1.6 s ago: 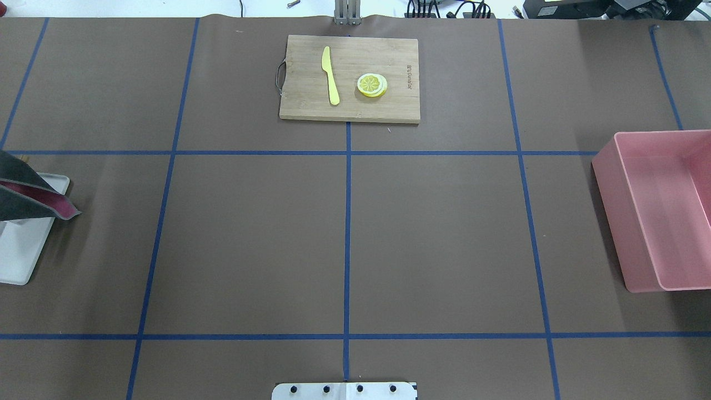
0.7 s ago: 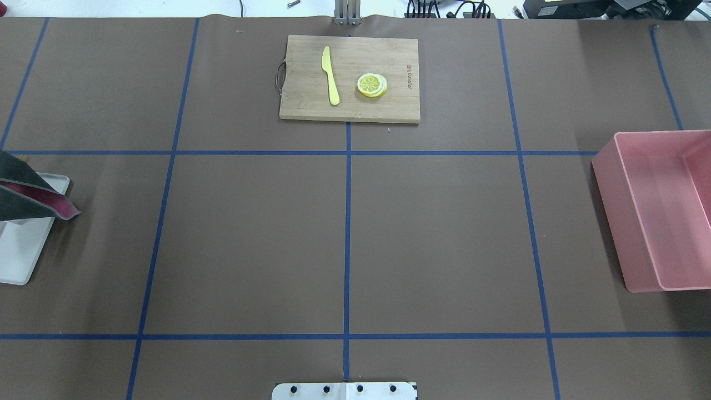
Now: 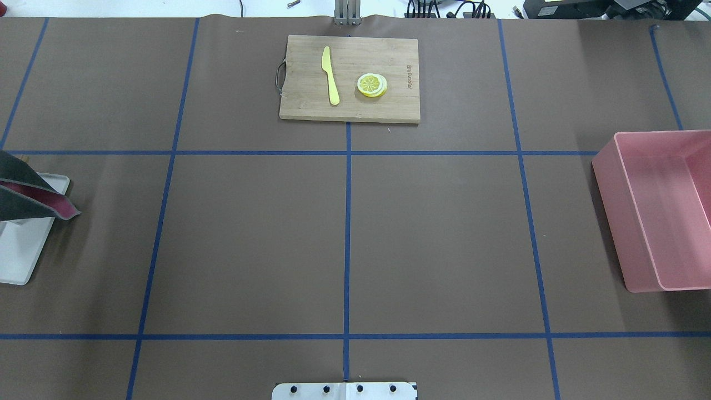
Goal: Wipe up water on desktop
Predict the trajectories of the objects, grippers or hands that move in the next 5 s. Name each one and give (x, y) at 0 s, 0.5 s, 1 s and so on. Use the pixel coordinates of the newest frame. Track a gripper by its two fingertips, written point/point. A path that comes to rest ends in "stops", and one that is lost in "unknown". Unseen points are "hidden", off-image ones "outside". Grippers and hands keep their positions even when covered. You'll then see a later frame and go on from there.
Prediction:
gray and pink cloth: (24, 192) (24, 192) (24, 192) (24, 192) (24, 192) (24, 192) (24, 192) (24, 192) (24, 192) (24, 188) (30, 155)

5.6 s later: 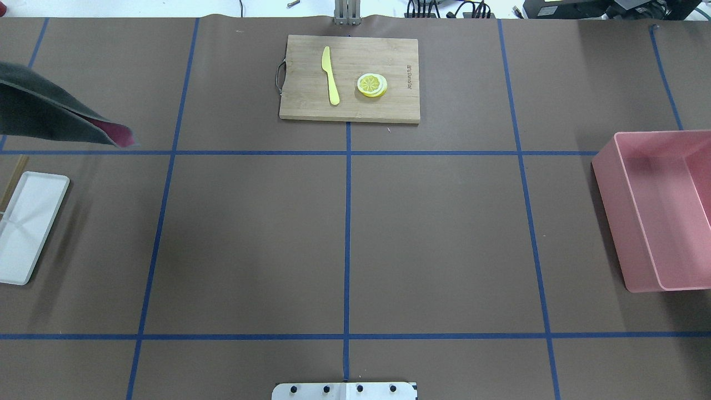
gray and pink cloth: (44, 111) (77, 96) (132, 100) (196, 111) (261, 123) (293, 135) (310, 144) (310, 146) (308, 144) stops
robot's left gripper: outside (25, 49)/(25, 48) (84, 52)/(85, 52) (162, 61)/(163, 61) (237, 82)/(237, 82) (278, 93)/(278, 93) (300, 107)/(301, 106) (303, 108)/(304, 108) (306, 105)/(307, 105) stops
robot's right gripper: outside outside (617, 124)/(646, 107) (486, 120)/(518, 98) (415, 136)/(449, 108) (371, 158)/(407, 127) (364, 168)/(399, 133) (361, 184)/(396, 147) (352, 198)/(386, 162) (351, 204)/(388, 163) (354, 208)/(390, 167)

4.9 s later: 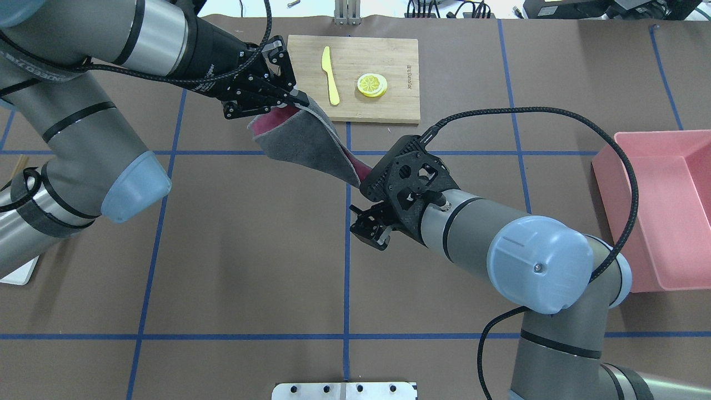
gray and pink cloth: (306, 139) (307, 140) (313, 145) (315, 149) (318, 149) (316, 151) (341, 164) (371, 180) (414, 181) (422, 172) (442, 179)
robot's left gripper: (304, 101)/(305, 101) (307, 101)/(307, 100) (311, 107)/(311, 106) (315, 114)/(316, 114) (315, 116)/(315, 116) (313, 117)/(313, 116) (259, 108)/(283, 87) (146, 66)/(180, 37) (25, 46)/(59, 36) outside outside
robot's right gripper: (353, 208)/(389, 167) (356, 208)/(392, 168) (357, 206)/(392, 167) (360, 201)/(389, 168) (371, 183)/(375, 179) (373, 179)/(374, 178) (375, 176)/(376, 175) (388, 167)/(389, 166) (427, 144)/(428, 143) (445, 139)/(447, 139) (471, 154)/(473, 154)

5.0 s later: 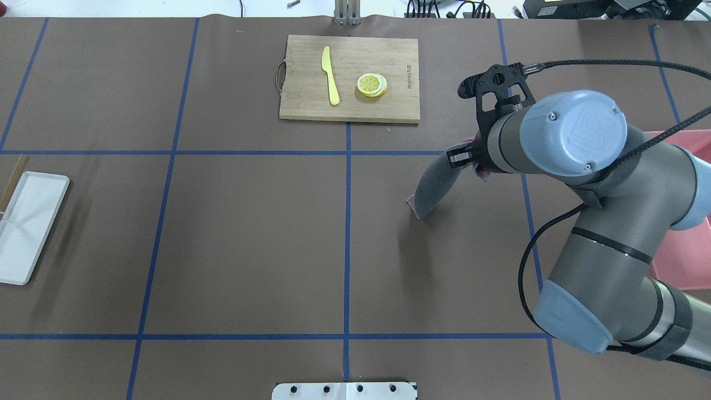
gray and pink cloth: (442, 179) (471, 198) (481, 212) (458, 218) (413, 224) (369, 230) (383, 228) (474, 218) (502, 217) (482, 214) (416, 217)
robot's right gripper: (471, 154)/(473, 154) (520, 186)/(522, 186) (537, 222)/(538, 222) (431, 237)/(432, 237) (328, 238)/(329, 238) (322, 243)/(324, 243) (415, 233)/(416, 233) (509, 222)/(511, 222) (565, 222)/(566, 221) (475, 207)/(476, 207) (396, 220)/(397, 220)

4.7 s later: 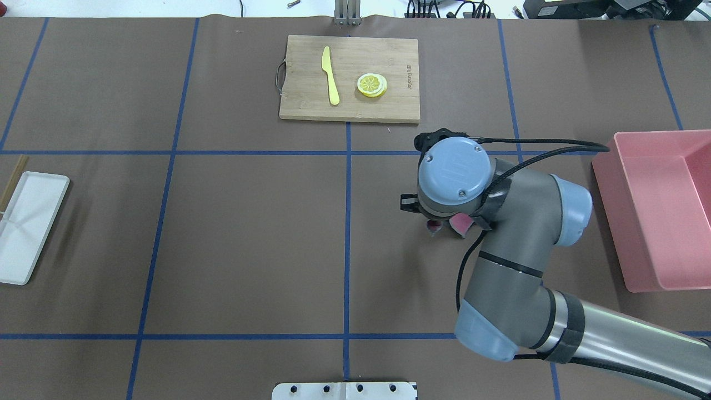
gray and pink cloth: (452, 211) (389, 221) (405, 224) (435, 225) (471, 218) (509, 210) (524, 183) (629, 156) (680, 182) (697, 192) (687, 183)
robot's right gripper: (433, 212)/(435, 212) (372, 225)/(373, 226) (394, 230)/(396, 230) (465, 226)/(467, 226) (536, 220)/(537, 220) (544, 198)/(545, 198) (579, 171)/(580, 170) (685, 144)/(687, 143) outside outside outside

